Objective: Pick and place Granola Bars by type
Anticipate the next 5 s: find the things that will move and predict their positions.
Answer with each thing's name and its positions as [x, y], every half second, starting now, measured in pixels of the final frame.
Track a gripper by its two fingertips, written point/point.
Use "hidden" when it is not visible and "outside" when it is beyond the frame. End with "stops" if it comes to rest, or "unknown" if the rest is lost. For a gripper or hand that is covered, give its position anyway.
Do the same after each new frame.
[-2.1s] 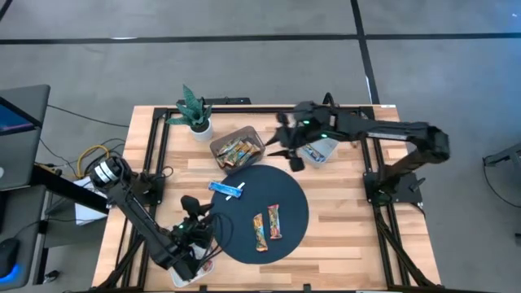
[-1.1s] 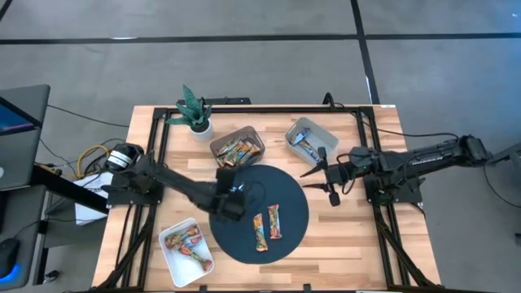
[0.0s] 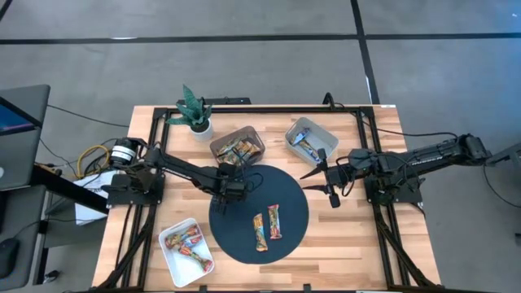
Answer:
blue granola bar: hidden hidden hidden [274, 180] [290, 184] [290, 184] [289, 184] [287, 182] [287, 181] [288, 178] [296, 158]
robot's left gripper: [228, 187]/[227, 194] [229, 189]/[229, 191] [255, 185]/[255, 187] [275, 172]/[274, 180] [262, 179]/[260, 192] [238, 204]/[234, 217] [233, 199]/[231, 212] stops
robot's right gripper: [302, 188]/[300, 180] [302, 188]/[300, 180] [302, 188]/[300, 180] [303, 189]/[300, 181] [300, 193]/[297, 186] [285, 190]/[283, 183] [289, 195]/[286, 185] [291, 191]/[289, 180] [289, 188]/[287, 179] [288, 185]/[288, 182] [289, 175]/[289, 173]

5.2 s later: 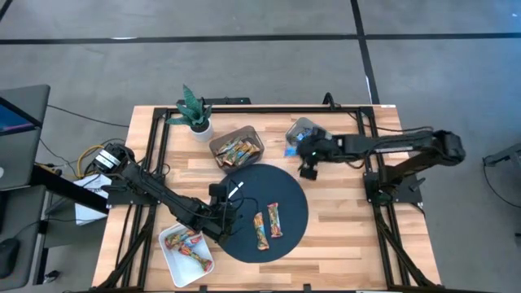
blue granola bar: [300, 150] [306, 144] [311, 141] stops
orange granola bar: [260, 231] [260, 231] [260, 231] [260, 231] [260, 231] [260, 231] [260, 231] [260, 230] [258, 231] [254, 197] [246, 165]
robot's left gripper: [231, 201]/[231, 215] [232, 198]/[232, 212] [232, 198]/[232, 212] [243, 206]/[240, 220] [259, 219]/[253, 232] [264, 221]/[256, 233] [265, 222]/[257, 233] [261, 223]/[256, 230] [259, 224]/[256, 229] [254, 195]/[253, 200] [237, 154]/[239, 159]
robot's right gripper: [299, 155]/[299, 153] [312, 133]/[314, 131] [309, 139]/[313, 131] [297, 150]/[301, 138] [292, 184]/[291, 171] [293, 192]/[291, 179] stops

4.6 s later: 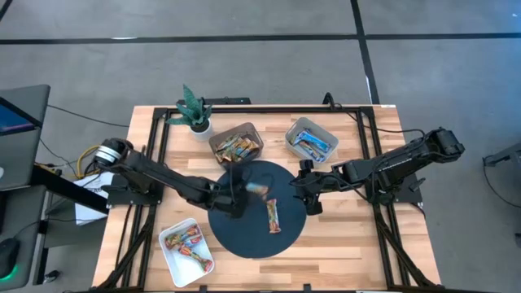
orange granola bar: [252, 188] [245, 159] [239, 144] [236, 147] stops
robot's left gripper: [249, 184]/[249, 189] [234, 148]/[236, 153] [225, 136]/[229, 143] [237, 166]/[239, 178] [241, 199]/[240, 211] [238, 203]/[237, 214] [241, 212]/[239, 224] stops
robot's right gripper: [293, 196]/[291, 183] [292, 196]/[290, 183] [292, 196]/[290, 183] [291, 202]/[287, 190] [285, 211]/[282, 198] [286, 217]/[283, 206] [293, 222]/[289, 210] [293, 224]/[289, 213] [290, 224]/[286, 212] [286, 223]/[282, 212] [284, 224]/[279, 212]

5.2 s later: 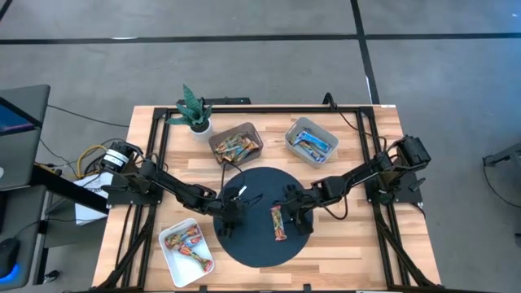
red granola bar: [278, 223] [278, 223] [278, 223] [275, 225] [271, 227] [271, 226] [274, 224] [269, 223] [263, 223] [256, 222] [231, 226]
robot's left gripper: [241, 213]/[239, 225] [241, 213]/[239, 225] [241, 213]/[240, 225] [242, 213]/[240, 225] [246, 210]/[244, 222] [263, 214]/[258, 226] [273, 214]/[268, 225] [272, 215]/[269, 223] [269, 216]/[267, 219] [253, 215]/[252, 218] [226, 214]/[226, 217]

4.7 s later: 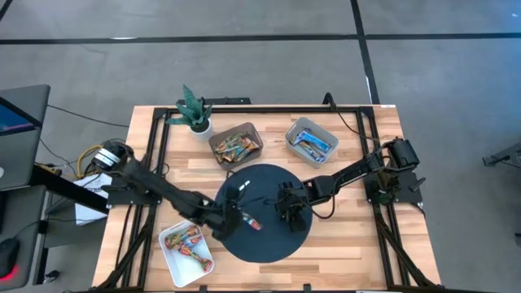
red granola bar: [247, 217] [220, 231] [194, 248] stops
robot's left gripper: [242, 211]/[241, 214] [213, 224]/[212, 227] [187, 244]/[187, 247] [180, 242]/[180, 248] [184, 238]/[184, 247] [194, 219]/[196, 228] [201, 173]/[207, 181] [209, 156]/[217, 162] [253, 159]/[257, 168] [240, 128]/[243, 138] [216, 130]/[219, 140]
robot's right gripper: [283, 219]/[279, 207] [282, 219]/[279, 207] [281, 219]/[278, 207] [281, 219]/[277, 207] [278, 217]/[275, 205] [276, 214]/[272, 202] [270, 203]/[265, 189] [261, 167]/[261, 151] [265, 144]/[268, 129] [295, 131]/[298, 114] [308, 137]/[309, 122]

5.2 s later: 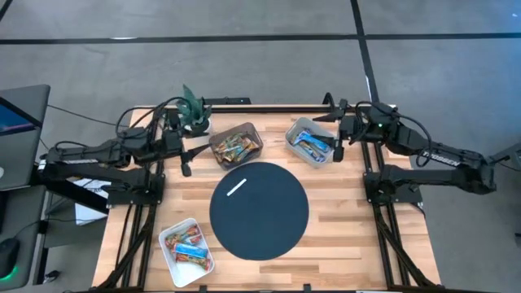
robot's left gripper: [209, 132]/[212, 142] [194, 140]/[197, 148] [197, 150]/[198, 158] [189, 149]/[190, 158] [197, 152]/[200, 160] [199, 153]/[201, 161] [198, 150]/[201, 158] [199, 152]/[202, 160] [200, 154]/[203, 162] [203, 164]/[204, 173] [203, 162]/[204, 171]
robot's right gripper: [310, 135]/[312, 120] [315, 152]/[314, 137] [322, 155]/[324, 141] [334, 162]/[335, 147] [333, 166]/[333, 152] [331, 171]/[330, 157] [329, 171]/[327, 158] [325, 171]/[326, 158] stops

